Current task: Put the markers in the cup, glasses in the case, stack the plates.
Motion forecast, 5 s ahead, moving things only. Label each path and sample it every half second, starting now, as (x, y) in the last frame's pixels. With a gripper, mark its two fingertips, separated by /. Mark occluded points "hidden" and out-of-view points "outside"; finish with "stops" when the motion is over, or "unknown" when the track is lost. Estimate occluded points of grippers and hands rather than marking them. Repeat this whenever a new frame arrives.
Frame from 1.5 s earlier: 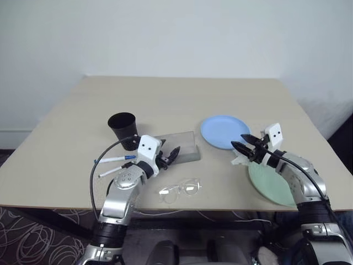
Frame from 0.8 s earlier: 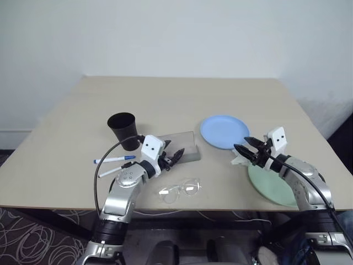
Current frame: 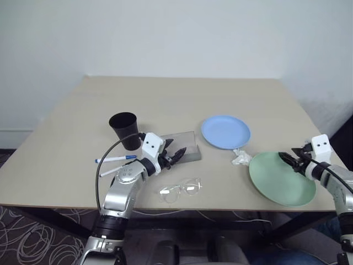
green plate: (282, 179) (278, 176) (275, 173) (272, 169) (258, 158) (235, 136) (227, 126) (222, 131) stops
crumpled white tissue: (241, 158) (239, 156) (236, 155) (235, 154) (232, 155) hidden (232, 155) stops
left gripper: (173, 139)/(186, 147) (181, 145)/(193, 155) (190, 151)/(200, 162) (195, 154)/(205, 166) (194, 153)/(205, 165) (194, 152)/(204, 163) stops
right gripper: (291, 149)/(278, 153) (291, 153)/(282, 155) (291, 156)/(286, 157) (291, 157)/(289, 156) (277, 142)/(275, 141) (254, 120)/(252, 120) (249, 114)/(247, 116) (244, 113)/(239, 115) (249, 120)/(239, 125) (242, 139)/(236, 147) (237, 149)/(231, 157)

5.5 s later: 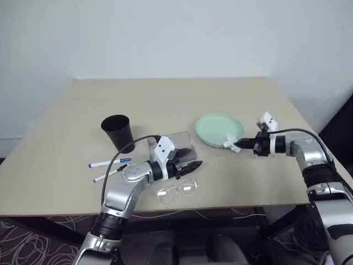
crumpled white tissue: (233, 144) (228, 125) (227, 132) stops
clear glasses: (178, 190) (178, 190) (178, 190) (178, 190) (178, 190) (178, 190) (178, 190) (178, 190) (178, 190) (177, 181) (175, 160)
left gripper: (192, 150)/(202, 161) (192, 150)/(202, 161) (188, 150)/(198, 162) (180, 158)/(185, 174) (179, 169)/(181, 185) (177, 178)/(177, 192) (177, 183)/(177, 198) (178, 185)/(178, 197) (179, 184)/(180, 191) (178, 175)/(179, 179) (175, 155)/(176, 158)
right gripper: (236, 142)/(233, 144) (230, 125)/(228, 127) (235, 120)/(224, 128) (221, 150)/(217, 163) (213, 156)/(210, 171) (210, 155)/(206, 169) (210, 155)/(206, 169) (211, 161)/(209, 176) (211, 162)/(209, 177) (211, 160)/(209, 176) (212, 157)/(208, 172)

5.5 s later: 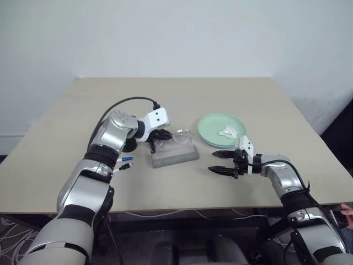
clear glasses: (172, 139) (175, 148) (175, 154) (176, 151) (175, 149) (176, 149) hidden hidden hidden hidden hidden
grey glasses case: (173, 149) (173, 151) (174, 151) (175, 152) (175, 152) (175, 152) (176, 154) (176, 156) (176, 159) stops
left gripper: (172, 134)/(173, 137) (176, 145)/(177, 147) (173, 152)/(174, 156) (175, 142)/(177, 150) (172, 125)/(174, 129) (168, 131)/(169, 134) (161, 139)/(162, 141) (151, 149)/(153, 152) (141, 158)/(143, 162) (123, 165)/(125, 175) (111, 161)/(115, 174)

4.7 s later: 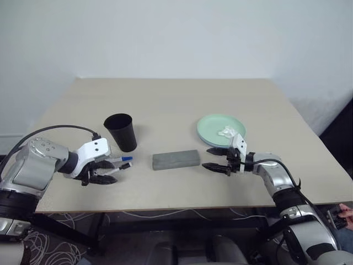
marker with black cap: (113, 172) (113, 172) (113, 172) (113, 172) (127, 169) (127, 153) (124, 135) hidden hidden hidden hidden
left gripper: (115, 167)/(117, 181) (110, 164)/(114, 176) (112, 167)/(116, 178) (114, 169)/(115, 174) (127, 166)/(128, 170) (126, 147)/(129, 151) (121, 123)/(126, 127) (115, 102)/(126, 108) (112, 118)/(121, 129) (109, 135)/(115, 151) (108, 148)/(112, 166)

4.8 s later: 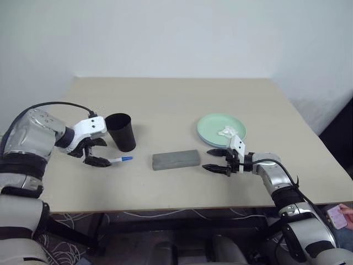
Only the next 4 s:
marker with blue cap: (111, 162) (111, 163) (111, 164) (112, 154) (115, 125) (117, 96) hidden hidden (115, 134)
left gripper: (107, 145)/(111, 164) (110, 153)/(112, 166) (111, 161)/(112, 167) (113, 153)/(114, 156) (115, 124)/(117, 127) (117, 95)/(121, 98) (121, 100)/(128, 104) (135, 116)/(145, 124) (149, 141)/(163, 152)
right gripper: (206, 152)/(202, 166) (206, 152)/(202, 166) (207, 152)/(202, 166) (206, 152)/(201, 166) (206, 153)/(201, 166) (206, 153)/(201, 167) (208, 149)/(202, 163) (211, 143)/(205, 156) (216, 138)/(209, 151)

